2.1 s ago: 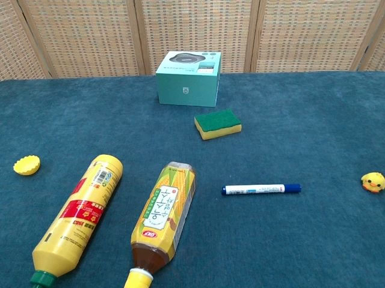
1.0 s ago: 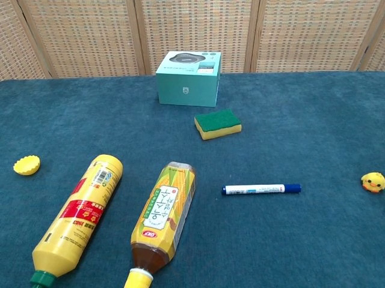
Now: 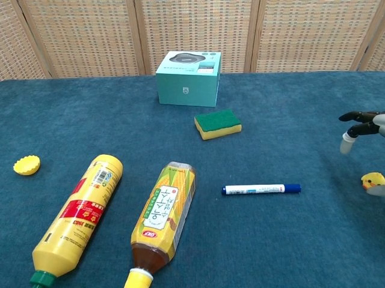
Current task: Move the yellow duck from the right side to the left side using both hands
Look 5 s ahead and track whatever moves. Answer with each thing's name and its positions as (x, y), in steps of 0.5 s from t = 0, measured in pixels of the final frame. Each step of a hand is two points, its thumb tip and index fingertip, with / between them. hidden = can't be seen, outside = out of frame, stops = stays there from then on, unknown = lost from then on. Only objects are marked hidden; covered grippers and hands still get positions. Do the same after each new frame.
yellow toy duck: (373, 182) (373, 182) (373, 182) (373, 182) (374, 184) (360, 170) (314, 152) (253, 137) (230, 135) (221, 141) (217, 148)
right robot hand: (368, 191)/(344, 152) (372, 187)/(358, 159) (372, 186)/(361, 164) (376, 190)/(364, 169) (376, 194)/(369, 176) (363, 180)/(355, 162) (316, 162)/(309, 144) (255, 146)/(249, 130) (231, 143)/(226, 128) (222, 148)/(218, 134) (218, 155)/(213, 141)

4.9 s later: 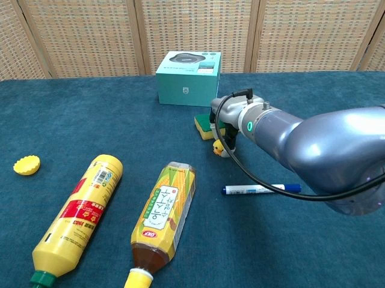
yellow toy duck: (221, 148) (200, 149) (194, 145) (199, 147) stops
right robot hand: (222, 155)/(217, 140) (200, 157)/(196, 142) (196, 152)/(191, 137) (203, 154)/(196, 136) (207, 154)/(197, 129) (252, 130)/(235, 85) (355, 138)/(333, 72) outside outside outside outside
left robot hand: outside outside outside outside outside outside outside outside outside (69, 98)/(109, 55) (122, 109)/(149, 84)

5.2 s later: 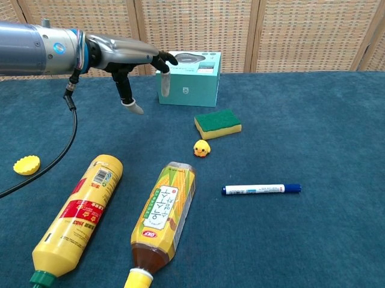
yellow toy duck: (202, 148) (202, 148) (202, 148) (202, 148) (202, 148) (202, 148) (201, 149) (198, 152) (197, 151) (190, 134) (141, 110)
left robot hand: (143, 113)/(165, 95) (169, 132)/(190, 118) (184, 143)/(203, 129) (194, 149)/(212, 135) (194, 151)/(211, 139) (193, 154)/(209, 143) (191, 157)/(207, 146) (191, 158)/(204, 149) (191, 156)/(203, 147) (183, 140)/(196, 130) (134, 116)/(148, 106)

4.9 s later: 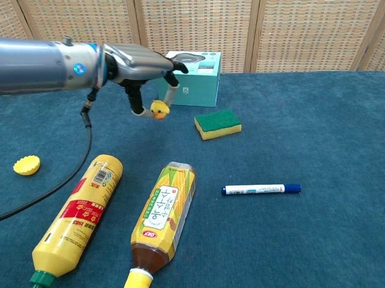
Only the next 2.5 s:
yellow toy duck: (159, 110) (70, 112) (35, 137) (18, 154) (19, 158) (25, 163)
left robot hand: (152, 115)/(166, 106) (63, 118)/(77, 107) (28, 144)/(42, 133) (11, 161)/(26, 150) (11, 163)/(29, 148) (14, 163)/(49, 131)

